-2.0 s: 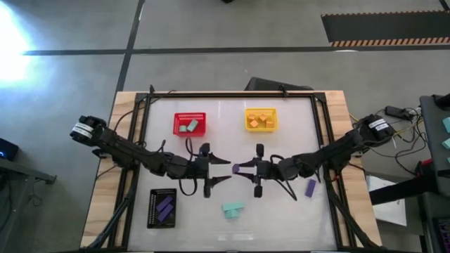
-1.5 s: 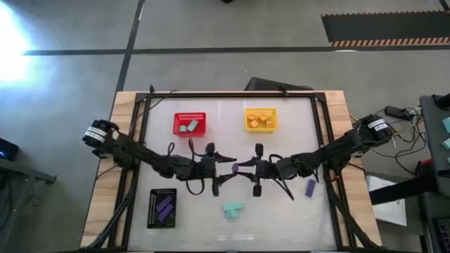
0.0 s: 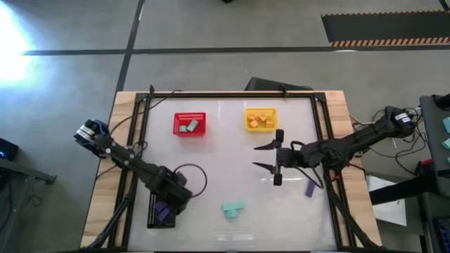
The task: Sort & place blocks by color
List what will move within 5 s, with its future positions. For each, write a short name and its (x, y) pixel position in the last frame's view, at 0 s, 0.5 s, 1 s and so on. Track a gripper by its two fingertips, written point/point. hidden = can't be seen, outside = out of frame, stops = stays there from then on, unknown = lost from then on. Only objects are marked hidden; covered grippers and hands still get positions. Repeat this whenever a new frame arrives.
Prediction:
robot's left gripper: (167, 199)/(170, 202) (164, 200)/(169, 207) (189, 204)/(192, 213) (219, 190)/(219, 200) (226, 189)/(227, 199) (228, 189)/(228, 199) (228, 189)/(228, 199) (227, 189)/(227, 198) stops
robot's right gripper: (253, 162)/(254, 149) (252, 162)/(253, 150) (252, 162)/(253, 150) (252, 162)/(253, 150) (252, 162)/(253, 150) (249, 193)/(248, 186) (244, 205)/(244, 204) (240, 202)/(240, 202) (235, 189)/(235, 189) (238, 198)/(238, 196) (236, 202)/(232, 190)

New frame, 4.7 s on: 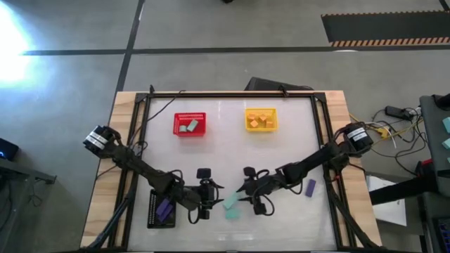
long teal block: (231, 200) (231, 200) (231, 200) (231, 196) (236, 186) (240, 181) (240, 177) (239, 175) (237, 173) hidden hidden
robot's left gripper: (224, 190)/(224, 200) (222, 187)/(222, 198) (222, 186)/(221, 197) (222, 185)/(222, 196) (225, 174)/(226, 185) (229, 167)/(231, 179) (236, 169)/(238, 180) (239, 169)/(240, 181) (238, 169)/(240, 176) (231, 151)/(234, 158) (201, 115)/(205, 119)
robot's right gripper: (238, 200)/(237, 193) (235, 203)/(231, 189) (234, 203)/(231, 193) (233, 197)/(231, 192) (235, 188)/(234, 182) (244, 183)/(242, 176) (238, 178)/(237, 172) (237, 177)/(236, 170) (236, 176)/(235, 167) (239, 164)/(240, 150) (249, 160)/(250, 148)

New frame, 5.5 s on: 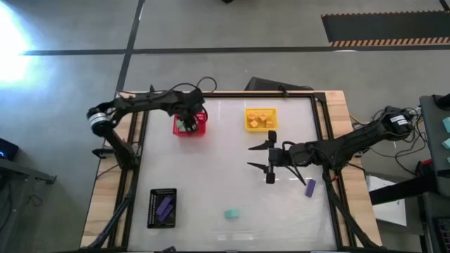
teal triangular block: (232, 214) (232, 214) (232, 214) (232, 214) (232, 214) (232, 214) (230, 214) (229, 213) (229, 213) (229, 203) (230, 190)
robot's left gripper: (189, 116)/(191, 121) (188, 117)/(191, 124) (197, 119)/(199, 126) (220, 141)/(222, 151) (222, 150)/(223, 160) (222, 151)/(223, 162) stops
robot's right gripper: (248, 162)/(248, 150) (248, 162)/(248, 150) (248, 161)/(249, 149) (250, 163)/(252, 153) (252, 195)/(254, 187) (251, 211)/(250, 201) (235, 216)/(234, 206) (232, 215)/(231, 205) (230, 218)/(229, 207) (228, 215)/(228, 209) (231, 203)/(230, 198)

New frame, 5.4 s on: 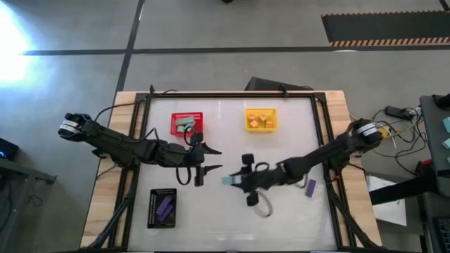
teal triangular block: (231, 180) (239, 167) (238, 165) (237, 165) (237, 164) (229, 151) (218, 135) hidden (192, 127) stops
robot's left gripper: (222, 153)/(222, 164) (223, 152)/(224, 163) (234, 160)/(234, 171) (236, 158)/(236, 169) (236, 160)/(237, 167) (235, 151)/(237, 157) (197, 120)/(201, 124) (187, 125)/(189, 130) (190, 120)/(192, 128) (198, 126)/(202, 135) (221, 150)/(224, 161)
robot's right gripper: (231, 184)/(230, 178) (240, 170)/(240, 163) (238, 167)/(238, 161) (238, 168)/(238, 161) (238, 167)/(238, 161) (238, 159)/(241, 146) (253, 147)/(258, 135) (254, 147)/(258, 135) (254, 147)/(258, 136) (254, 147)/(259, 137) (255, 156)/(258, 147)

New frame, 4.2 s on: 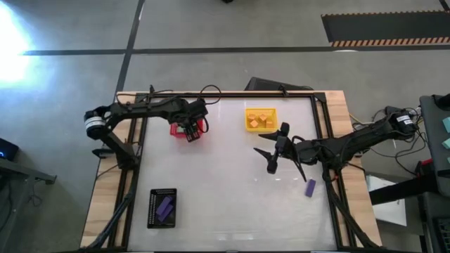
purple block: (310, 188) (310, 188) (310, 188) hidden hidden hidden hidden hidden (265, 177) (254, 180) (244, 183)
robot's left gripper: (189, 119)/(192, 127) (211, 134)/(215, 143) (220, 154)/(222, 164) (217, 148)/(220, 158) (214, 146)/(217, 157) (214, 146)/(217, 157) (214, 146)/(217, 157) (221, 153)/(223, 164) (238, 167)/(239, 179) (247, 174)/(247, 186) (248, 175)/(248, 188)
robot's right gripper: (254, 147)/(258, 136) (254, 147)/(259, 137) (253, 172)/(256, 165) (281, 182)/(288, 176) (298, 190)/(307, 185) (307, 193)/(317, 190) (303, 193)/(310, 191) (291, 190)/(294, 188) (267, 178)/(269, 174) (255, 184)/(256, 180) (245, 187)/(245, 182)

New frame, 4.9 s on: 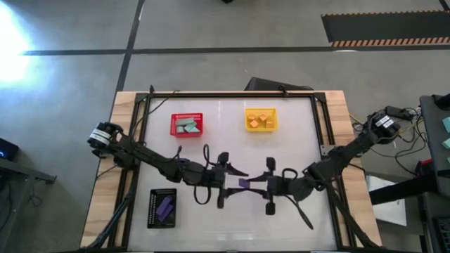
purple block: (245, 183) (243, 182) (241, 181) (225, 180) hidden hidden (153, 204) (154, 209) hidden hidden (161, 204)
robot's left gripper: (248, 175)/(248, 188) (248, 178)/(248, 186) (247, 178)/(247, 184) (231, 178)/(232, 183) (209, 179)/(210, 183) (189, 182)/(191, 186) (161, 194)/(163, 198) (159, 203)/(161, 207) (160, 203)/(164, 211) (193, 203)/(190, 214) (201, 184)/(200, 187)
robot's right gripper: (246, 187)/(246, 182) (244, 187)/(244, 182) (243, 186)/(244, 175) (250, 181)/(251, 170) (250, 181)/(251, 170) (250, 180)/(251, 169) (250, 180)/(252, 169) (250, 180)/(252, 170) (250, 180)/(252, 170) (251, 181)/(252, 170) (252, 173)/(252, 165)

